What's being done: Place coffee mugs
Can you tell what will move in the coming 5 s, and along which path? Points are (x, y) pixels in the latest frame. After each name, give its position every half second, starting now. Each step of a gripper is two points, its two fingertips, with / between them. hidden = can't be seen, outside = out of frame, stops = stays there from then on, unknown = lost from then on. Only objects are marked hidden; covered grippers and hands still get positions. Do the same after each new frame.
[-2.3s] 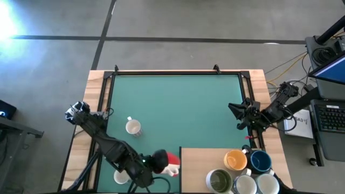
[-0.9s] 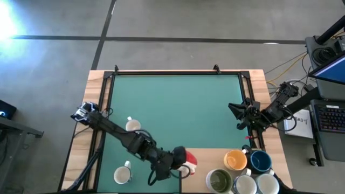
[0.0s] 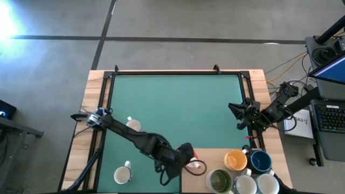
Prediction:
red Santa mug: (189, 160) (190, 161) (191, 163) (192, 164) (194, 169) (192, 175) (194, 180) (194, 182) stops
robot's left gripper: (183, 163)/(182, 164) (181, 164)/(180, 165) (183, 165)/(181, 167) (188, 168)/(185, 169) (189, 176)/(186, 177) (188, 183)/(185, 185) (189, 192)/(186, 193) outside (191, 191)/(188, 193) (182, 165)/(179, 168) (165, 145)/(164, 148)

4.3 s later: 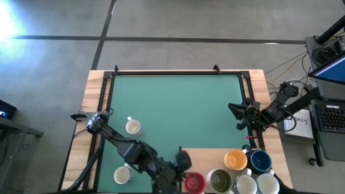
white mug with red pattern: (134, 127) (134, 127) (134, 127) hidden hidden hidden hidden (143, 133) (145, 131) (148, 129) (145, 128)
robot's left gripper: (187, 177)/(184, 179) (173, 152)/(171, 155) (156, 139)/(155, 143) (136, 127)/(138, 130) (137, 124)/(140, 129) (142, 124)/(146, 129) (149, 126)/(149, 127) (149, 122)/(149, 122) (148, 126)/(149, 127) (150, 135)/(152, 139) (151, 131)/(153, 134)

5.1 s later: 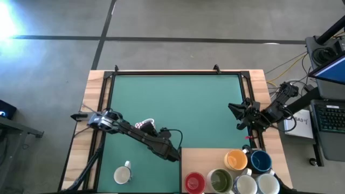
white mug with red pattern: (144, 128) (140, 126) (139, 126) (138, 128) (138, 128) (138, 128) (138, 129) (138, 130) (138, 131) (149, 123) (164, 112)
robot's left gripper: (152, 132)/(154, 135) (147, 137)/(149, 140) (145, 132)/(148, 135) (147, 122)/(146, 127) (142, 120)/(140, 123) (142, 116)/(139, 118) (144, 120)/(142, 123) (140, 125)/(138, 127) (140, 128)/(140, 129) (148, 121)/(148, 121) (160, 116)/(160, 116)

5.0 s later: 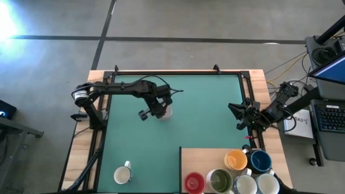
white mug with red pattern: (164, 112) (164, 113) (164, 114) (164, 114) (164, 114) (164, 114) (164, 114) (164, 114) (168, 115) (174, 120) (181, 130)
robot's left gripper: (160, 116)/(160, 116) (160, 118)/(159, 118) (159, 117)/(158, 117) (159, 116)/(158, 117) (162, 112)/(161, 114) (164, 102)/(165, 107) (163, 106)/(164, 110) (163, 109)/(163, 109) (170, 108)/(170, 108) (174, 114)/(174, 114) (183, 119)/(183, 119)

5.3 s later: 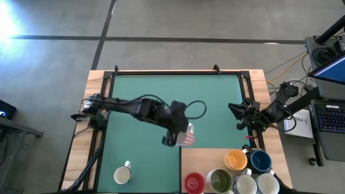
white mug with red pattern: (185, 135) (184, 149) (187, 155) (186, 155) (186, 155) (186, 157) (188, 158) (193, 158) (194, 158) (196, 158) (200, 159)
robot's left gripper: (185, 127)/(185, 128) (186, 140)/(186, 141) (186, 146)/(186, 147) (184, 145)/(184, 146) (184, 146)/(184, 147) (183, 149)/(183, 150) (184, 149)/(184, 153) (189, 150)/(189, 153) (188, 145)/(188, 149) (180, 146)/(180, 150) (184, 153)/(184, 156)

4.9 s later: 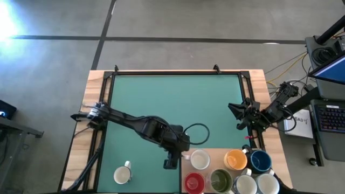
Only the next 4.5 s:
white mug with red pattern: (199, 159) (205, 161) (207, 161) (208, 161) (208, 161) (209, 161) (211, 161) (215, 160) stops
robot's left gripper: (182, 152)/(182, 155) (189, 156)/(188, 159) (193, 155)/(192, 159) (195, 158)/(194, 162) (200, 160)/(199, 163) (200, 156)/(199, 160) (200, 156)/(200, 160) (208, 156)/(207, 159) (201, 145)/(201, 149) (167, 141)/(167, 144)

